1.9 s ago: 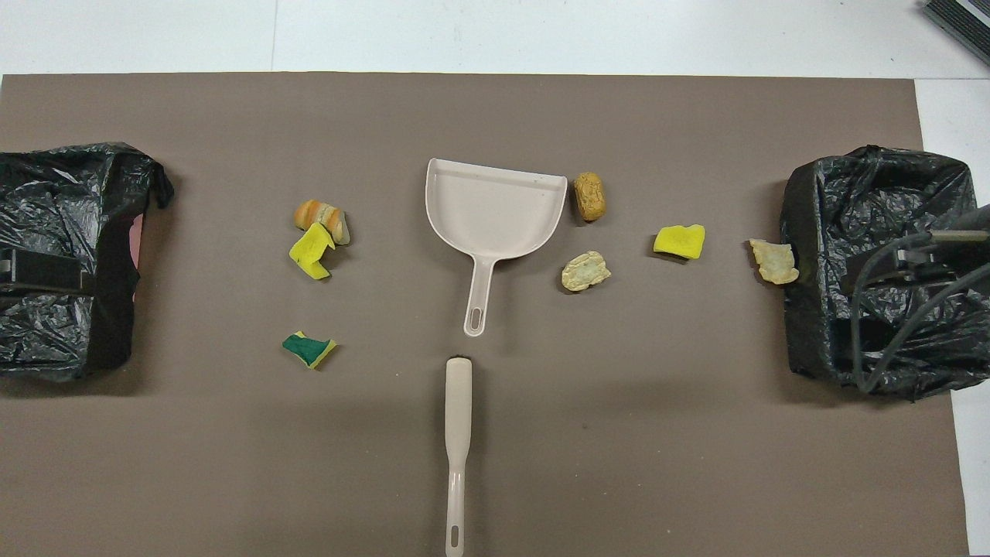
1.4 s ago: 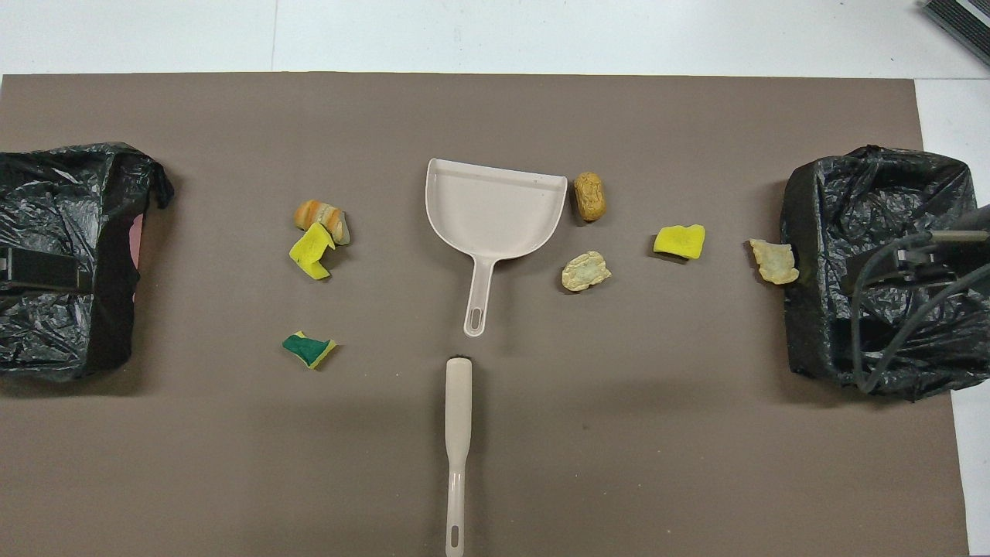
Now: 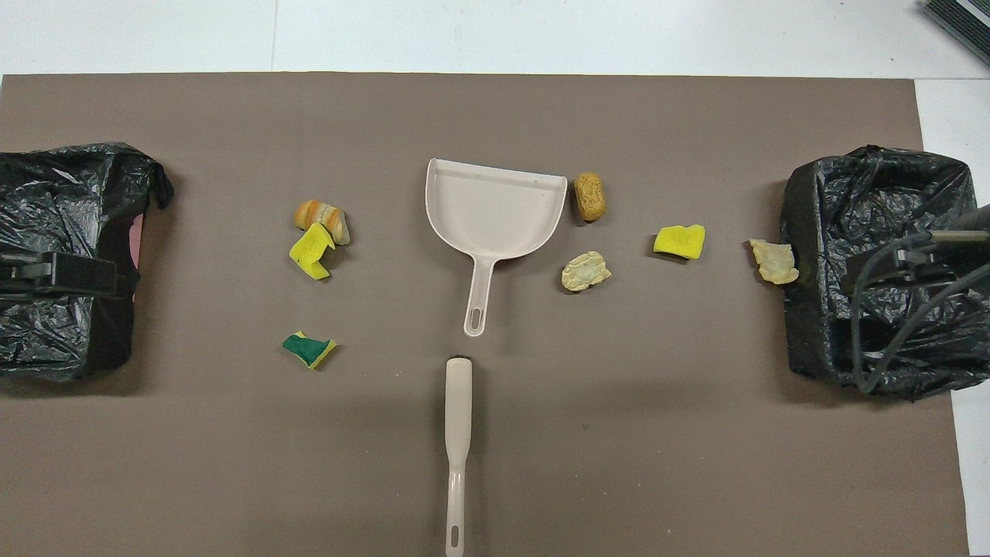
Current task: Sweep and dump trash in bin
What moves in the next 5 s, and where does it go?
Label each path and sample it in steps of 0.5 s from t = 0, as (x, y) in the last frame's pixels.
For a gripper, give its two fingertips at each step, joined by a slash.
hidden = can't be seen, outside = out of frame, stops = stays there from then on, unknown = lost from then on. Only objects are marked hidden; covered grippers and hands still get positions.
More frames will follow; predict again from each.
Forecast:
beige hand brush: (458, 452) (458, 452) (458, 452) (458, 452) (458, 452) (458, 452) (450, 446) (441, 440) (396, 412) (281, 332) (225, 289)
robot's left gripper: (130, 286)/(42, 291) (211, 273)/(130, 275) (339, 332)/(264, 324) (444, 431)/(377, 417) (488, 499)/(428, 483) (480, 500)/(423, 484) (463, 497)/(442, 491) (440, 479)/(423, 475) (349, 423)/(330, 421) (251, 355)/(231, 353) (227, 332)/(208, 330)
robot's right gripper: (931, 291)/(849, 286) (931, 291)/(849, 286) (931, 291)/(849, 286) (931, 291)/(849, 286) (931, 291)/(849, 286) (932, 279)/(850, 276) (835, 259)/(760, 266) (730, 248)/(661, 250) (621, 250)/(561, 250) (538, 261)/(488, 259) (507, 272)/(461, 271)

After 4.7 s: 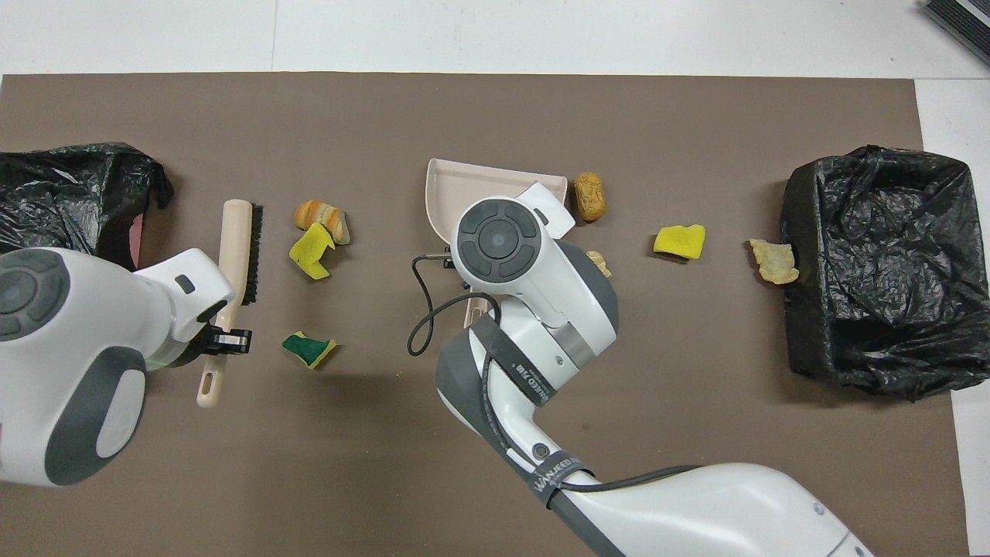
beige dustpan: (495, 229) (495, 229) (495, 229) (488, 224) (497, 220) (514, 241) (518, 259) (518, 266) stops
beige hand brush: (230, 297) (222, 284) (211, 277) (252, 282) (271, 291) (285, 303) (260, 326) (246, 349) (341, 326) (407, 308) (424, 312)
orange striped bread piece: (323, 220) (323, 220) (323, 220) (323, 220) (323, 220) (358, 229) (368, 232) (368, 232) (374, 225) (397, 208) (402, 207)
yellow sponge scrap: (312, 251) (312, 251) (312, 251) (312, 251) (315, 251) (351, 255) (360, 257) (360, 257) (380, 247) (434, 212) (450, 210)
robot's left gripper: (223, 338)/(204, 336) (219, 327)/(201, 327) (234, 319)/(216, 319) (262, 324)/(244, 324) (282, 333)/(265, 333) (309, 348)/(291, 348) (263, 378)/(245, 384) (318, 378)/(302, 385) (375, 357)/(358, 362) (420, 345)/(403, 345) (403, 344)/(386, 340)
robot's right gripper: (518, 268)/(470, 266) (506, 275)/(463, 274) (495, 288)/(476, 288) (495, 287)/(475, 288) (542, 270)/(524, 280) (575, 255)/(566, 273) (584, 259)/(582, 278) stops

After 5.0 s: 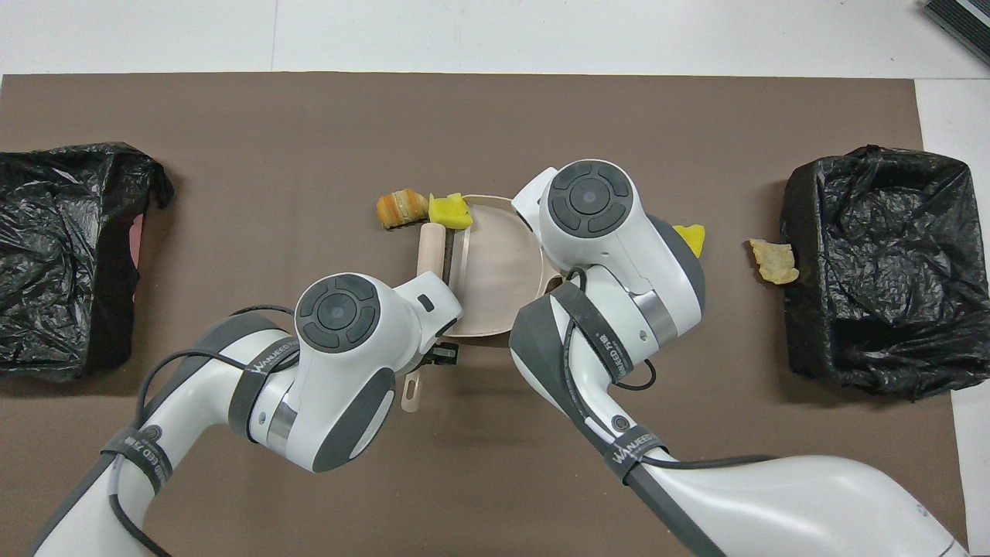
beige dustpan: (512, 269) (512, 269) (512, 269) (512, 269) (511, 269) (508, 273) (502, 283) (501, 285) (496, 284) stops
beige hand brush: (424, 313) (334, 237) (341, 239) (357, 251) (396, 291) (369, 331) (332, 399) (349, 399) (396, 373) (419, 355) (402, 338)
orange striped bread piece: (402, 207) (402, 207) (407, 207) (421, 213) (481, 251) (491, 262) (484, 268) (483, 269) (477, 269) (481, 268) (486, 268)
yellow sponge scrap: (450, 210) (424, 219) (423, 220) (434, 226) (496, 262) (507, 273) (501, 279) (500, 280) (495, 279) (503, 274) (509, 270)
green and yellow sponge scrap: hidden (359, 340) (359, 340) (359, 340) (359, 340) hidden (359, 340) (364, 331) (413, 306) (448, 293) (451, 290)
robot's left gripper: (401, 343)/(384, 339) (320, 274)/(304, 267) (330, 273)/(316, 265) (398, 319)/(383, 312) (399, 344)/(381, 342) (358, 411)/(340, 418) (349, 439)/(333, 448) (385, 426)/(369, 431) (447, 390)/(431, 393) (436, 389)/(419, 389) (410, 371)/(393, 373)

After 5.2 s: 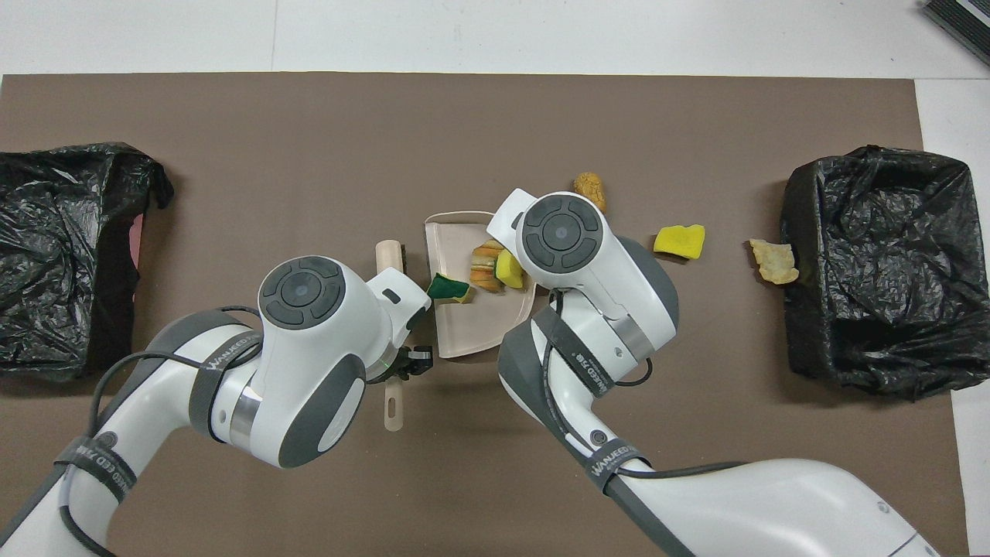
beige dustpan: (492, 283) (505, 265) (517, 240) (591, 222) (717, 229) (856, 255) (902, 261) (988, 237) (988, 231) (988, 229) (921, 218)
beige hand brush: (391, 331) (354, 333) (386, 373) (452, 418) (459, 430) (459, 424) stops
orange striped bread piece: (486, 268) (502, 251) (516, 228) (587, 210) (707, 216) (844, 239) (888, 244) (973, 225) (921, 203) (882, 190) hidden
yellow sponge scrap: (509, 269) (524, 255) (539, 234) (614, 217) (741, 221) (881, 244) (926, 249) (988, 229) (948, 216) (933, 217) hidden
green and yellow sponge scrap: (449, 289) (457, 273) (469, 245) (544, 229) (670, 238) (807, 264) (851, 270) (929, 254) (894, 252) (868, 254) hidden
robot's left gripper: (404, 370)/(387, 372) (361, 378)/(341, 380) (425, 431)/(406, 434) (481, 464)/(464, 466) (474, 467)/(457, 469) (475, 461)/(458, 463) (472, 441)/(437, 447) (436, 365)/(375, 379) (341, 334)/(272, 337) (247, 317)/(170, 322) (139, 306)/(55, 304)
robot's right gripper: (560, 256)/(563, 274) (576, 246)/(577, 264) (619, 220)/(619, 240) (706, 209)/(707, 230) (818, 212)/(821, 233) (979, 237)/(984, 259) outside outside outside outside outside

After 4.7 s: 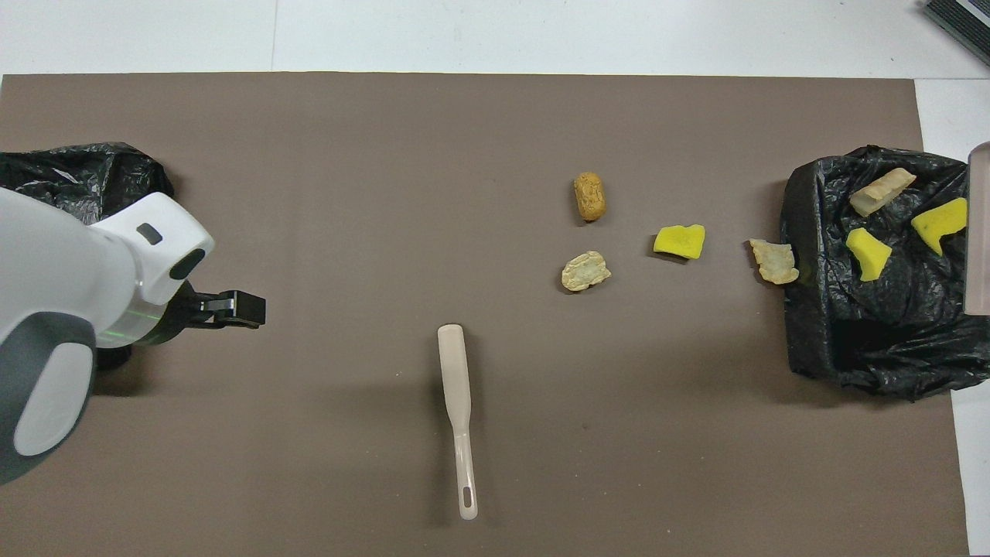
beige dustpan: (988, 229) (872, 211) (754, 193) (658, 173) (605, 177) (555, 186) (511, 187) (498, 187) stops
robot's left gripper: (202, 313)/(123, 314) (118, 300)/(30, 299) (103, 286)/(12, 281) (102, 285)/(11, 279) (94, 281)/(2, 280) (99, 281)/(6, 281) (94, 280)/(2, 281) (94, 280)/(2, 281) (94, 280)/(2, 281) (96, 280)/(4, 281) (176, 218)/(90, 211)
robot's right gripper: outside outside (846, 203)/(839, 224) (723, 216)/(708, 231) (625, 241)/(606, 247) (522, 246)/(503, 248) (516, 238)/(492, 239) (526, 249)/(467, 254) (515, 333)/(453, 339) (502, 423)/(443, 434) (493, 458)/(448, 467)

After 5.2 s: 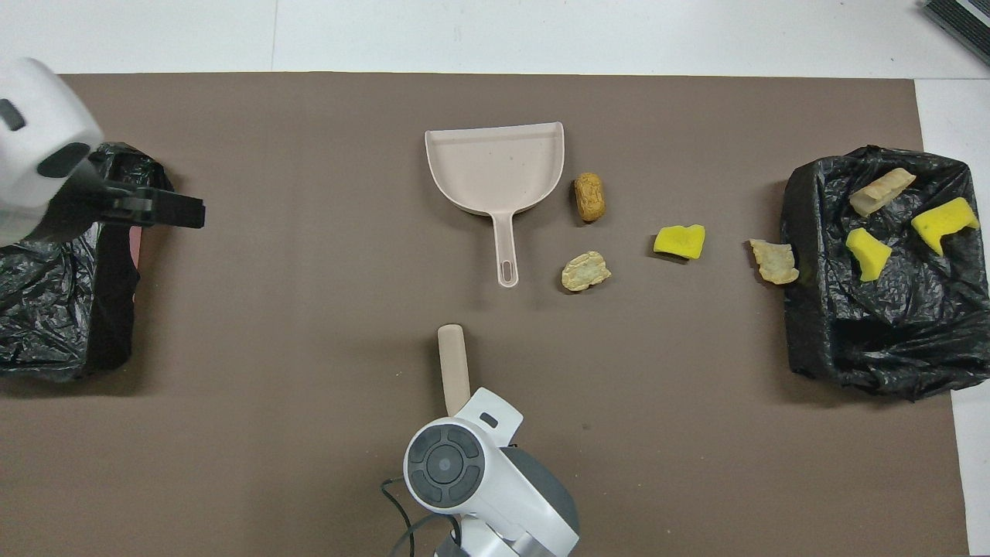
beige dustpan: (497, 187) (497, 187) (497, 187) (497, 187) (497, 187) (496, 183) (490, 165) (464, 163) (440, 221) (440, 286) (456, 294)
beige hand brush: (458, 418) (458, 418) (460, 418) (503, 420) (581, 412) (720, 320) (770, 291) (764, 289) (729, 290) (741, 284) (761, 292)
yellow notched sponge scrap: (679, 241) (679, 241) (679, 241) (679, 241) (679, 241) (679, 241) (679, 241) (679, 241) (676, 242) (650, 246) (650, 246)
pale yellow chip: (773, 261) (773, 261) (773, 261) (773, 261) (773, 261) hidden hidden hidden hidden hidden (730, 272)
robot's left gripper: (251, 213)/(170, 204) (385, 180)/(316, 181) (459, 175)/(397, 174) (520, 226)/(463, 222) (527, 236)/(472, 232) (502, 247)/(481, 246) (449, 220)/(431, 213) (381, 248)/(371, 232) (362, 302)/(356, 284) (371, 326)/(364, 308) (391, 338)/(383, 321)
robot's right gripper: (493, 458)/(448, 467) (485, 458)/(452, 464) (481, 459)/(465, 461) (563, 479)/(545, 479) (654, 410)/(635, 408) (757, 352)/(738, 352) (801, 331)/(783, 331) (760, 324)/(744, 324) (702, 320)/(685, 321) (744, 321)/(726, 320) (767, 333)/(750, 332)

